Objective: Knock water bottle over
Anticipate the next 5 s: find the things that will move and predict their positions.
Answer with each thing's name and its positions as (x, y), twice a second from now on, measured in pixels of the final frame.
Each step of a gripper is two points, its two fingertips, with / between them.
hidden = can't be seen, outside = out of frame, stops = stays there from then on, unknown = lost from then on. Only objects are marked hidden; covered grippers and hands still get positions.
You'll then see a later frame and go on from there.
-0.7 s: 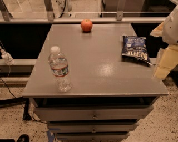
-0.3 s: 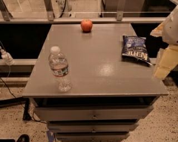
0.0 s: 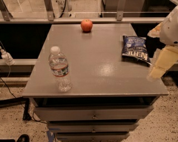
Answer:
clear plastic water bottle: (60, 70) (60, 70) (60, 70) (60, 70) (60, 70) (60, 70) (63, 67) (68, 62) (76, 54) (76, 57) (77, 58)
robot gripper with yellow fingers: (150, 79)/(149, 34) (124, 83)/(128, 40) (98, 86)/(108, 44) (75, 88)/(90, 49) (59, 90)/(78, 54) (50, 87)/(66, 58) (51, 80)/(63, 60) (60, 72)/(67, 59) (71, 65)/(76, 53) (74, 68)/(78, 54) (75, 68)/(78, 55)

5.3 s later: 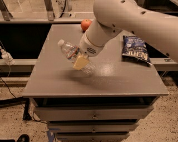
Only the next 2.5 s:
clear plastic water bottle: (77, 58) (78, 65) (79, 68) (80, 67) (79, 65) (79, 65)
robot gripper with yellow fingers: (75, 68)/(78, 55) (77, 75)/(81, 57) (80, 82)/(82, 53) (86, 82)/(86, 52) (100, 76)/(100, 47) (111, 72)/(111, 42)

